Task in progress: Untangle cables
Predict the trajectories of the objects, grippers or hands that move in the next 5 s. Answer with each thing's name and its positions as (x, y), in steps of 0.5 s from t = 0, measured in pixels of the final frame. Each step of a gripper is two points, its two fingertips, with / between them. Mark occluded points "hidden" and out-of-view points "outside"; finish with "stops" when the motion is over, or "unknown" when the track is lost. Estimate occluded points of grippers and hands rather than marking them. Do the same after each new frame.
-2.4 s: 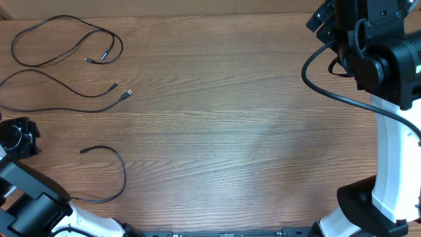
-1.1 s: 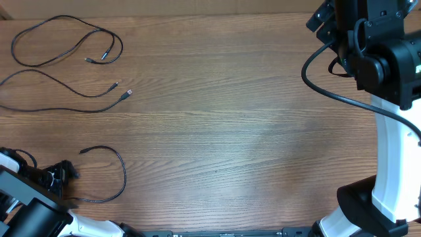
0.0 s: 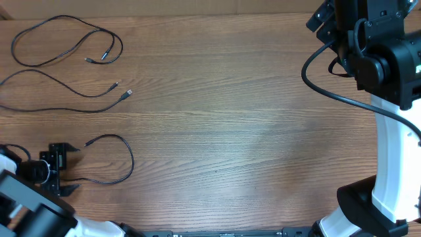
robot's left gripper: (79, 183)/(79, 150) (101, 141)/(122, 117) (125, 142)/(159, 135) (121, 150)/(156, 143) stops
robot's right gripper: (327, 13)/(366, 44) (327, 13)/(366, 44) (317, 16)/(355, 46) (320, 24)/(361, 52) (380, 96)/outside (412, 149)/outside (397, 133)/outside (389, 145)/outside (385, 152)/outside (383, 157)/outside (378, 138)/(420, 161)

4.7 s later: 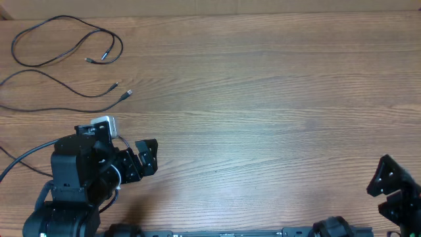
robot's left gripper: (120, 150)/(155, 142) (120, 150)/(155, 142) (120, 150)/(155, 142) (120, 150)/(155, 142) (120, 150)/(155, 142) (120, 150)/(155, 142) (120, 150)/(155, 142) (120, 150)/(155, 142) (119, 152)/(154, 145) (128, 134)/(165, 148) (131, 127)/(167, 142)
robot's right gripper: (386, 158)/outside (357, 124)/(402, 137) (320, 136)/(359, 137) (304, 132)/(342, 128) (294, 135)/(329, 127) (299, 133)/(335, 129) stops

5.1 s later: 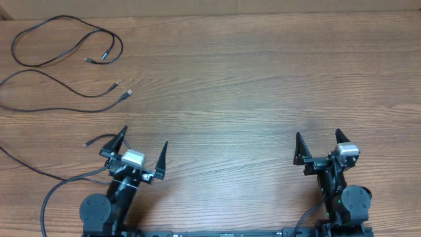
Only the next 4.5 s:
robot's left gripper: (128, 127)/(165, 141) (119, 128)/(157, 136) (121, 137)/(156, 141) (118, 137)/(154, 141) stops

